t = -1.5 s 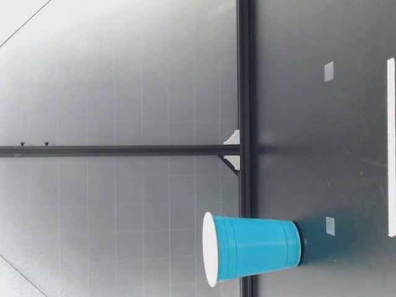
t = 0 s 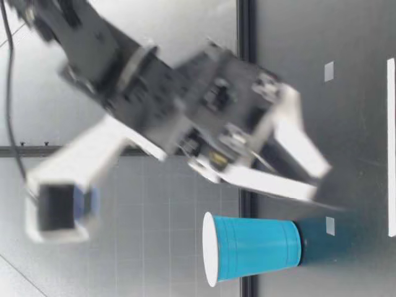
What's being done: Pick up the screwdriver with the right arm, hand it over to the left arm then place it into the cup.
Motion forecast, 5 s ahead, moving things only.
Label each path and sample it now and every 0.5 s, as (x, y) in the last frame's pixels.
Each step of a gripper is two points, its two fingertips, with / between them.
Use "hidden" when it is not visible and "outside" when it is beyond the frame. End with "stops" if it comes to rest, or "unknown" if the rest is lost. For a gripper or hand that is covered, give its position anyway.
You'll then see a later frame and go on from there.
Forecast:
yellow-handled screwdriver: hidden hidden hidden hidden hidden (181, 224) (136, 261) (117, 282) stops
right gripper: (342, 209)/(317, 192) outside outside outside outside (179, 237)/(173, 229) (128, 277)/(129, 268) (105, 295)/(109, 290) (103, 296)/(108, 294) (101, 296)/(109, 292) (77, 265)/(98, 246)
left gripper: outside outside outside outside outside outside outside (58, 284)/(54, 296) (56, 288)/(51, 290) (56, 288)/(51, 290) (61, 284)/(57, 286)

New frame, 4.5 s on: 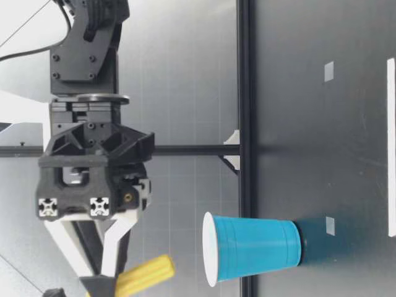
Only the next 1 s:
yellow-handled screwdriver: (116, 285) (118, 285) (150, 277)
right gripper: (101, 296)/(109, 292) (77, 265)/(98, 246) (11, 157)/(39, 155)
left gripper: (56, 288)/(51, 290) (61, 284)/(57, 286) (116, 269)/(113, 270)

